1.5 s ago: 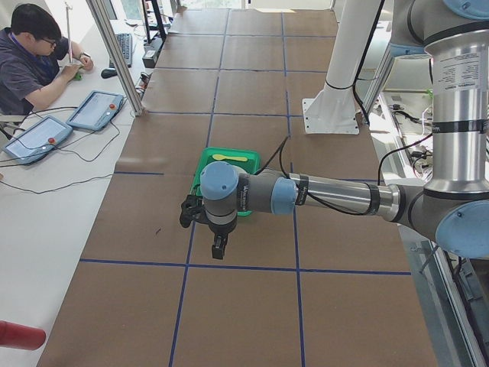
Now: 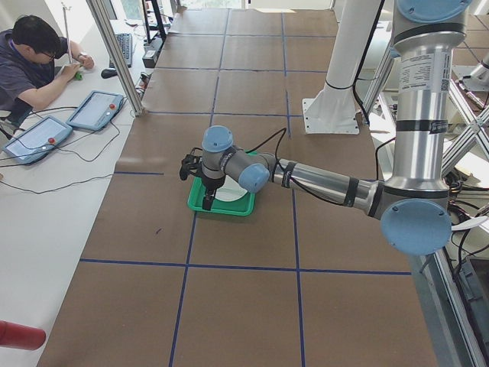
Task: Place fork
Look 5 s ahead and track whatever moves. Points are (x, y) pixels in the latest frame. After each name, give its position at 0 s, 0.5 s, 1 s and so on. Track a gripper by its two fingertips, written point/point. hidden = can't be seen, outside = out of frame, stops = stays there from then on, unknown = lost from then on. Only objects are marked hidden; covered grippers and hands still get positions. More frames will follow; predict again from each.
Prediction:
pale plastic fork: (230, 189) (230, 189) (230, 189) (230, 189) (230, 189) (230, 188) (230, 188) (231, 187) (226, 191) (221, 194) (216, 198)
black robot gripper: (206, 210)/(208, 206) (214, 196)/(216, 192) (219, 193)/(220, 190) (224, 193)/(225, 189) (225, 194)/(226, 191) (227, 194)/(228, 190) (230, 192)/(230, 189) (232, 191)/(232, 188) (227, 194)/(227, 192) (222, 198)/(222, 196) (218, 202)/(218, 199)

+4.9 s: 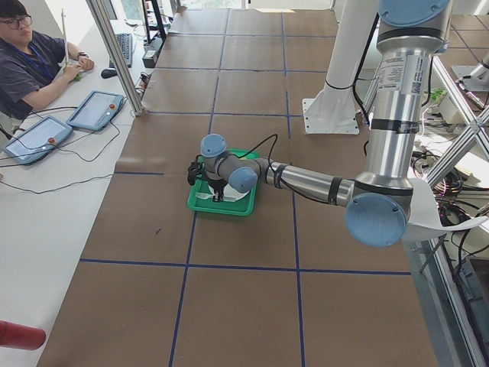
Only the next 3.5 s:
black robot gripper: (218, 201)/(218, 199) (219, 205)/(219, 202) (220, 209)/(220, 205) (215, 215)/(215, 211) (210, 222)/(210, 218) (208, 246)/(209, 242) (209, 262)/(209, 257) (209, 262)/(209, 257)

